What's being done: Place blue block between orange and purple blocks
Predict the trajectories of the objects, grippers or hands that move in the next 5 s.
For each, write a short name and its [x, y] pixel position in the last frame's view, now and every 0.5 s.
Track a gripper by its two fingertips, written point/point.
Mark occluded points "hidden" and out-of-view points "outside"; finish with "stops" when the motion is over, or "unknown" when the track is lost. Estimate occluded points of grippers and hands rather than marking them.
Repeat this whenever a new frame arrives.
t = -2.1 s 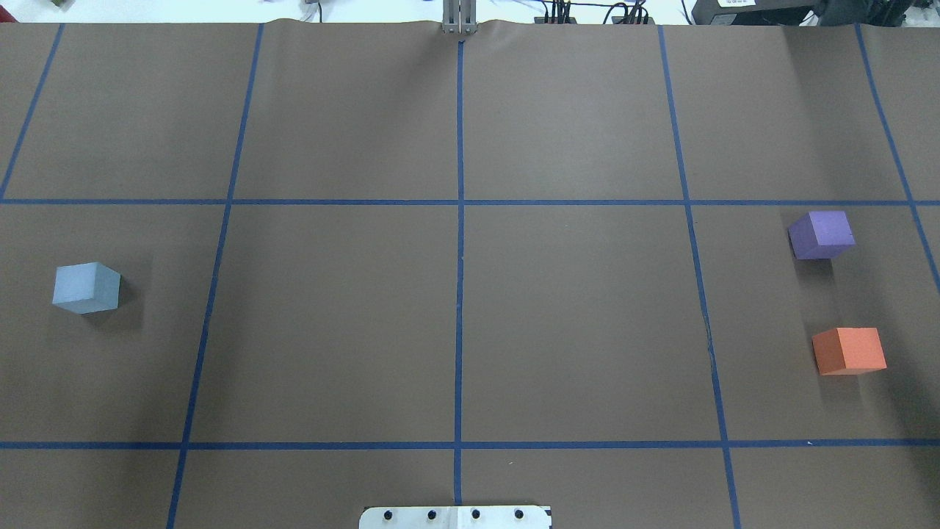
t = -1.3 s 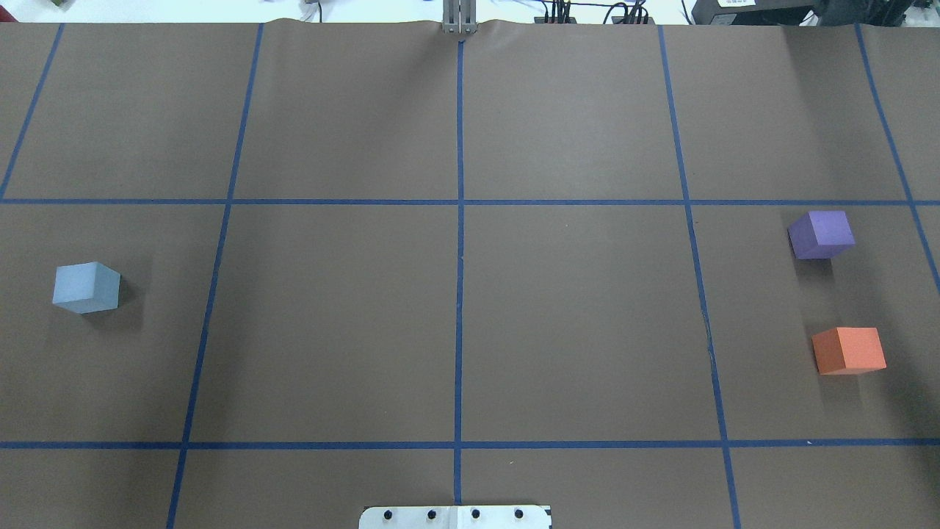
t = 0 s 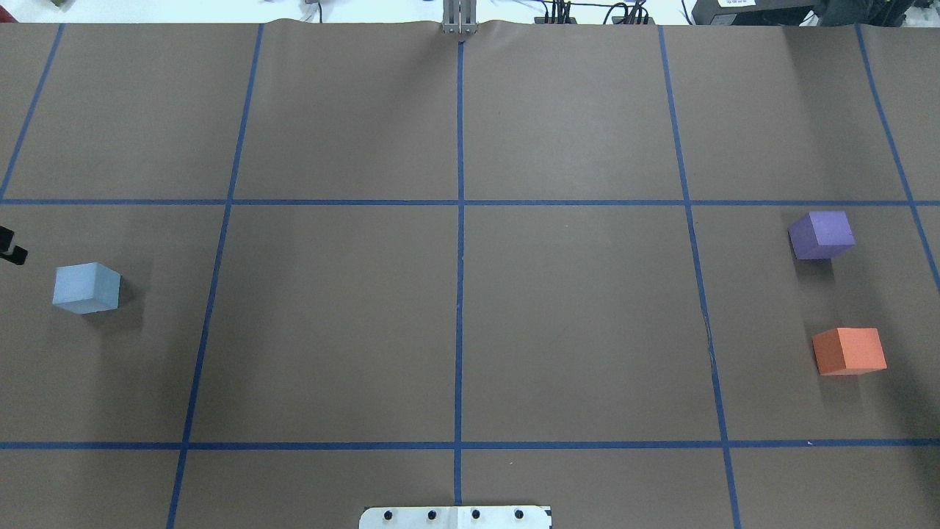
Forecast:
light blue block: [87, 288] [87, 288] [87, 288] [87, 289] [134, 281] [249, 260] [405, 264] [474, 271] [474, 273] [467, 272] [461, 273]
robot's left gripper: outside/[17, 259] [32, 288]/[91, 280] [47, 301]/[106, 294] [68, 291]/[121, 286] [91, 283]/[127, 280] [210, 248]/[247, 243] [391, 262]/[429, 260] [457, 267]/[491, 271] [453, 267]/[487, 273] [449, 266]/[483, 271] [438, 268]/[476, 273]
robot's right gripper: outside outside outside outside outside outside outside outside [936, 245]/outside [877, 240]/[919, 227] [786, 229]/[832, 225]

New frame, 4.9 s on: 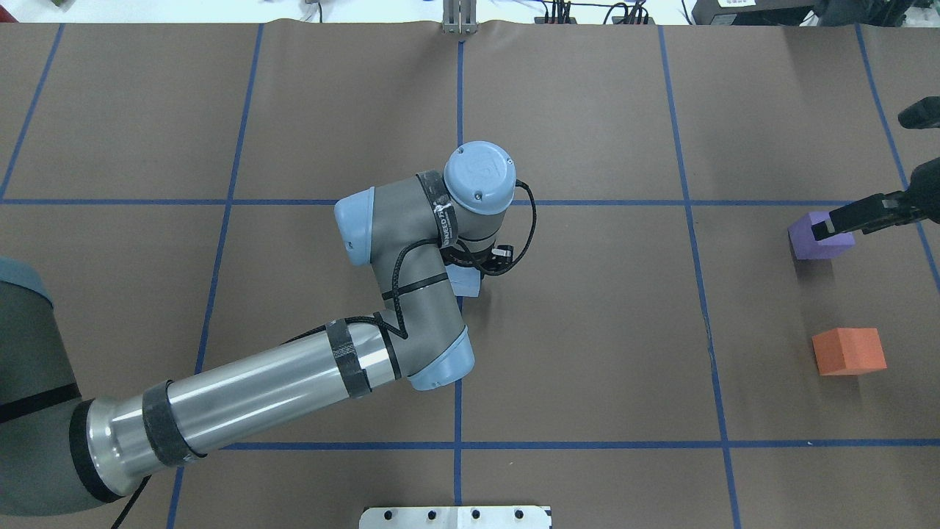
light blue block: [461, 273] [460, 272] [460, 272] [460, 272] [460, 272] [460, 272] [465, 272] [478, 271] [529, 266] [725, 245] [855, 260]
robot's left gripper: [442, 269]/[476, 274] [432, 246]/[485, 250] [355, 233]/[413, 233] [240, 228]/[300, 228] [226, 230]/[286, 229] stops
robot's right gripper: [816, 233]/[861, 226] [707, 223]/[755, 225] [590, 251]/[643, 258] [490, 274]/[545, 284] [447, 264]/[502, 274] [438, 261]/[491, 269] [442, 266]/[493, 272] [439, 266]/[477, 270] [499, 252]/[535, 258] [692, 231]/[728, 233] [822, 252]/[858, 249]

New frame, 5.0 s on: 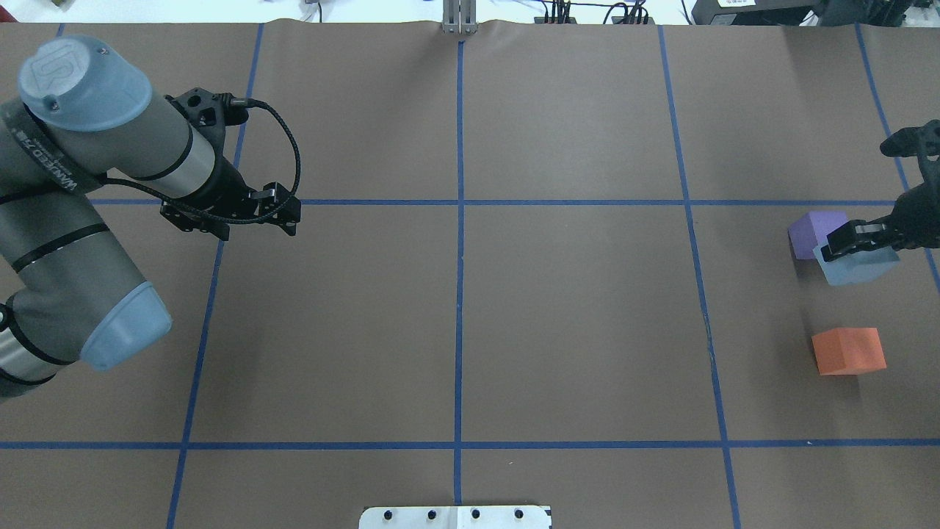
light blue block: [856, 260] [862, 275] [851, 283] [845, 284] [840, 284] [836, 283] [830, 283] stops
robot's left gripper: [231, 234]/[291, 231] [233, 234]/[294, 230] [233, 234]/[294, 229] [234, 233]/[295, 229] [234, 233]/[295, 228] [235, 233]/[295, 228] [234, 233]/[295, 228] [234, 233]/[295, 229] [235, 233]/[296, 227] [233, 231]/[295, 225] [137, 222]/[201, 225]
robot's right gripper: [823, 253]/[859, 250] [835, 269]/[872, 266] [822, 278]/[856, 274] [818, 281]/[851, 278] [814, 279]/[847, 276] [812, 278]/[845, 275] [804, 279]/[838, 277] [798, 277]/[845, 275] [807, 265]/[857, 261] [869, 231]/[920, 231] outside

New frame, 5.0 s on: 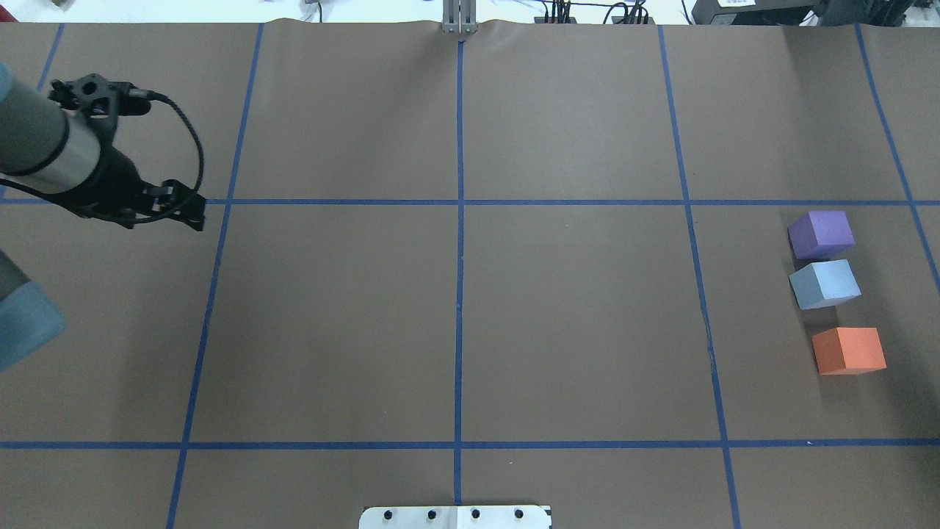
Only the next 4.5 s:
robot's left gripper: [135, 222]/[198, 225] outside outside outside outside outside outside outside stops

